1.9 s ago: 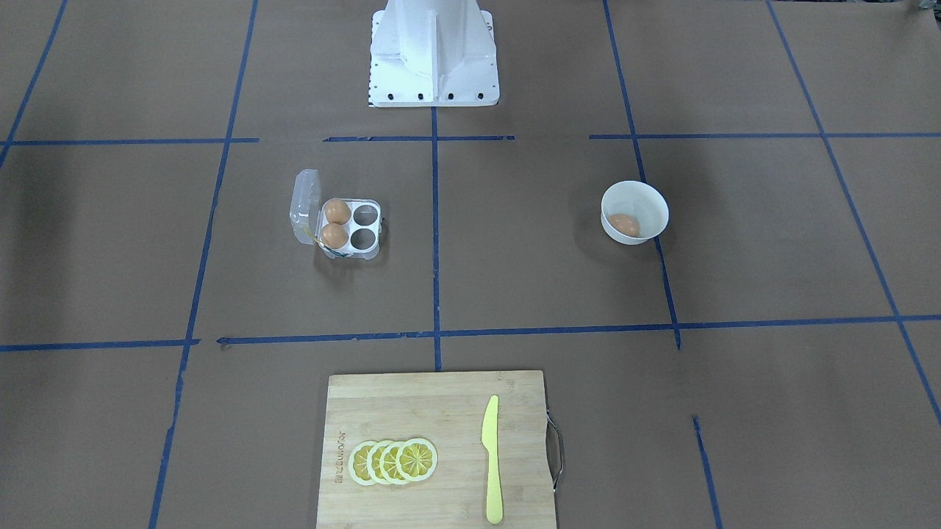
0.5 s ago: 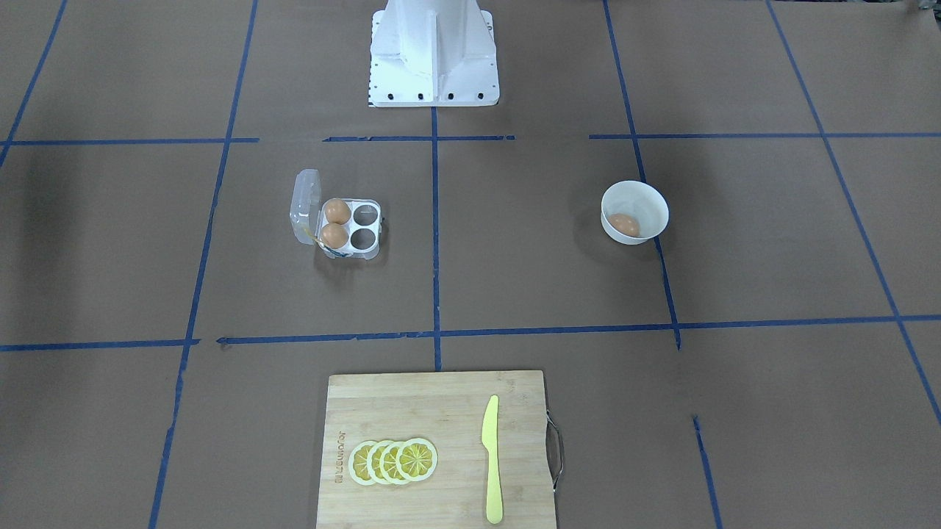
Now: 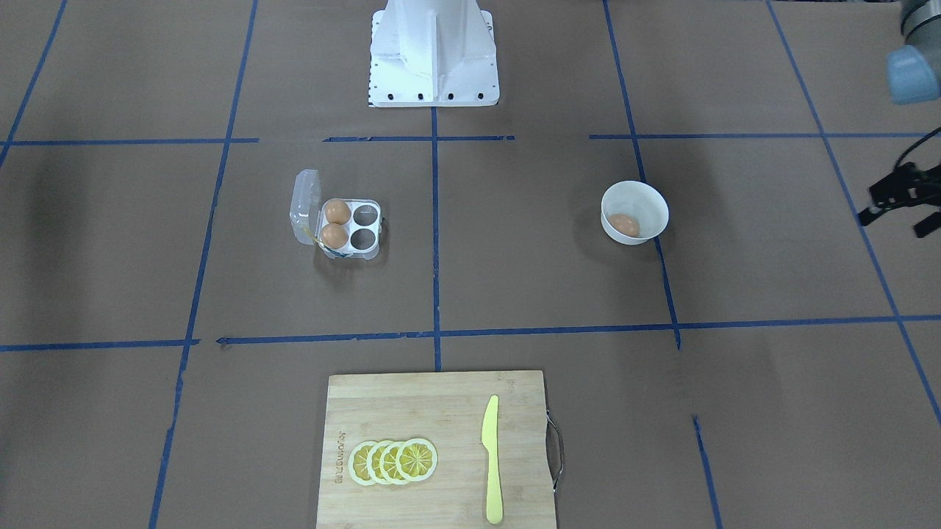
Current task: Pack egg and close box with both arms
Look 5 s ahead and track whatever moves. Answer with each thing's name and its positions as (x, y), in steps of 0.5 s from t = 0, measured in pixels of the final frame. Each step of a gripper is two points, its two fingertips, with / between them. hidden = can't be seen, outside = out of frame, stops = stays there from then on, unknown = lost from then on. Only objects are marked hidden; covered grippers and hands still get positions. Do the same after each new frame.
robot's left gripper: (913, 232)/(861, 221) (718, 227)/(680, 229) (646, 215)/(616, 230) (645, 217)/(623, 234) (644, 209)/(623, 225) (641, 211)/(622, 226) (640, 213)/(621, 228) (636, 216)/(618, 229) (635, 217)/(620, 228) (636, 214)/(621, 225) (615, 207)/(597, 216)

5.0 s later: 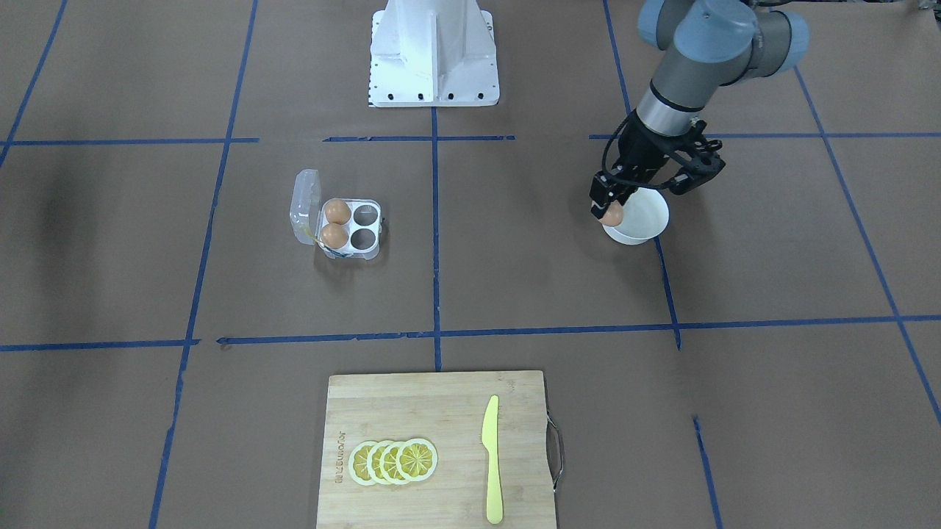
brown egg: (612, 215) (486, 219) (399, 218) (370, 214) stops
robot's left gripper: (612, 208)/(593, 217) (496, 227)/(471, 229) (394, 218)/(368, 215) (374, 211)/(349, 207) (382, 210)/(342, 204) (422, 231)/(373, 222) (572, 254)/(521, 239) (717, 278)/(659, 258) (756, 283)/(696, 264) (838, 284)/(773, 263) outside/(909, 260)
robot's right gripper: outside outside outside outside outside (38, 244)/outside (162, 240)/(103, 243) (300, 213)/(249, 214) (355, 204)/(302, 201) (196, 239)/(136, 237) outside

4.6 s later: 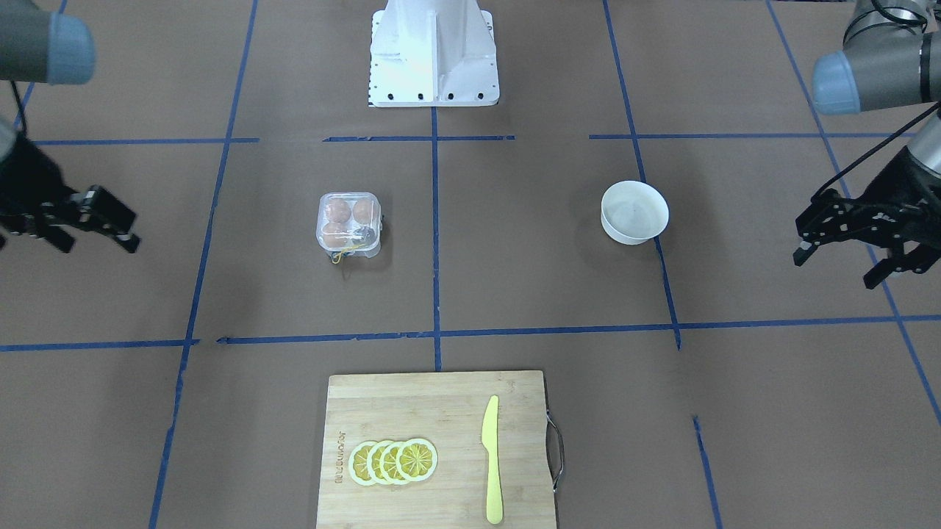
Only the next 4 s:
robot's left gripper: (863, 284)/(798, 263) outside outside outside outside outside outside outside outside
robot's right gripper: (137, 246)/(73, 246) outside outside outside outside outside outside outside outside

